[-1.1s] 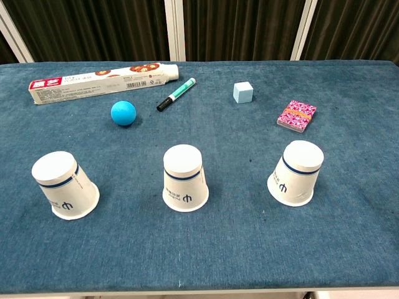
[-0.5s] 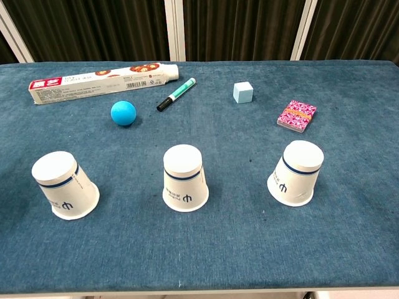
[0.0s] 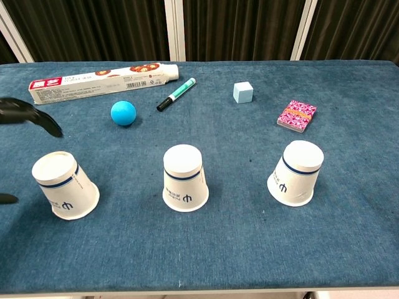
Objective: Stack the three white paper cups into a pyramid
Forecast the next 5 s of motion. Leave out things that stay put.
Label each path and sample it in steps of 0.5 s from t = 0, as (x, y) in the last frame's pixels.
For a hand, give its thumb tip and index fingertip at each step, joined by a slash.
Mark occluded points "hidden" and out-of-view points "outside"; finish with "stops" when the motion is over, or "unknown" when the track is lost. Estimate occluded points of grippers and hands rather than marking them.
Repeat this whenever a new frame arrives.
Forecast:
white paper cup with blue stripe: (65, 185) (65, 185) (74, 185) (115, 173) (132, 176) (136, 178) stops
white paper cup with blue stripe: (295, 173) (295, 173) (295, 173) (295, 173) (295, 173) (295, 173) (295, 173) (295, 173) (283, 146) (232, 129) (159, 127)
left robot hand: (17, 199)/(61, 135) (41, 193)/(74, 146) (49, 190)/(70, 154) (93, 176)/(112, 141) (101, 175)/(123, 132) (69, 169)/(95, 104) (0, 153)/(13, 84) (0, 156)/(4, 87) outside outside outside
right robot hand: outside outside outside outside outside outside (340, 172)/(295, 115) (314, 179)/(277, 143) (302, 148)/(271, 118) (248, 130)/(216, 97) (170, 126)/(136, 96)

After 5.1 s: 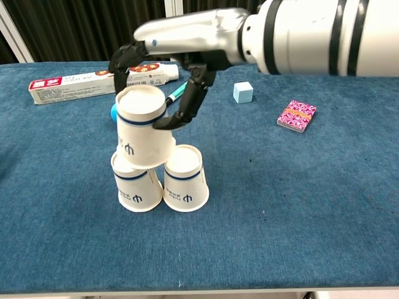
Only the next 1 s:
white paper cup with blue stripe: (144, 127) (142, 135) (142, 136)
right robot hand: (154, 126)/(120, 95) (152, 133)/(112, 102) (176, 102)/(129, 51)

